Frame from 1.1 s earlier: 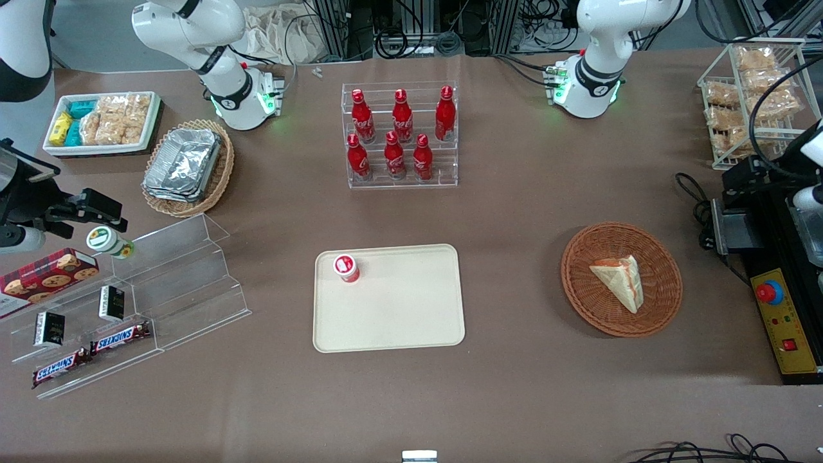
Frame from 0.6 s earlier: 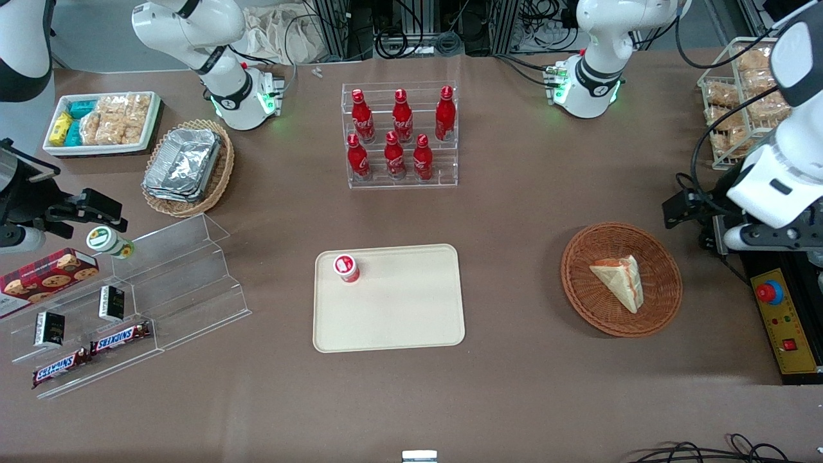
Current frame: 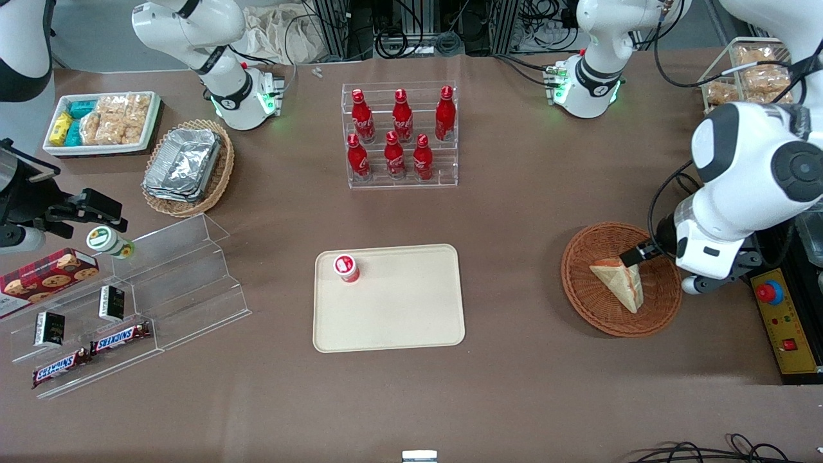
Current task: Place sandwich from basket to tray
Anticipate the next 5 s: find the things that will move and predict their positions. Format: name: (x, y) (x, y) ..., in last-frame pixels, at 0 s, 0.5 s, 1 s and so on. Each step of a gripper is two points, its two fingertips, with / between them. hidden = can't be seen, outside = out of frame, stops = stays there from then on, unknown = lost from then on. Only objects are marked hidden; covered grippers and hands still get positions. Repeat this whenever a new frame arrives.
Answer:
wrapped triangular sandwich: (621, 280) (621, 280) (620, 283) (620, 285) (619, 288) (626, 277) (630, 247) (495, 269) (441, 282) (437, 295) (440, 302)
gripper: (626, 264)/(661, 246) (626, 273)/(652, 249) (622, 284)/(642, 258) (613, 283)/(631, 258) (609, 284)/(616, 271) (619, 270)/(624, 262) (615, 234)/(622, 227) (489, 243)/(496, 241) (441, 263)/(448, 262) (435, 280)/(442, 279) (435, 291)/(445, 290)

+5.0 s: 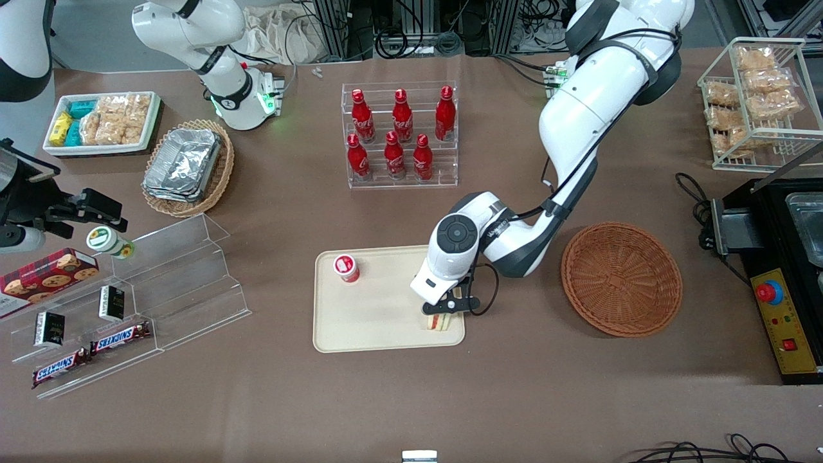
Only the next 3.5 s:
gripper: (435, 291)/(445, 290) (421, 295)/(454, 288) (443, 278)/(481, 266) (497, 248)/(541, 235) (564, 221)/(613, 212) (604, 219)/(654, 208) (628, 217)/(678, 204) (682, 201)/(735, 194)

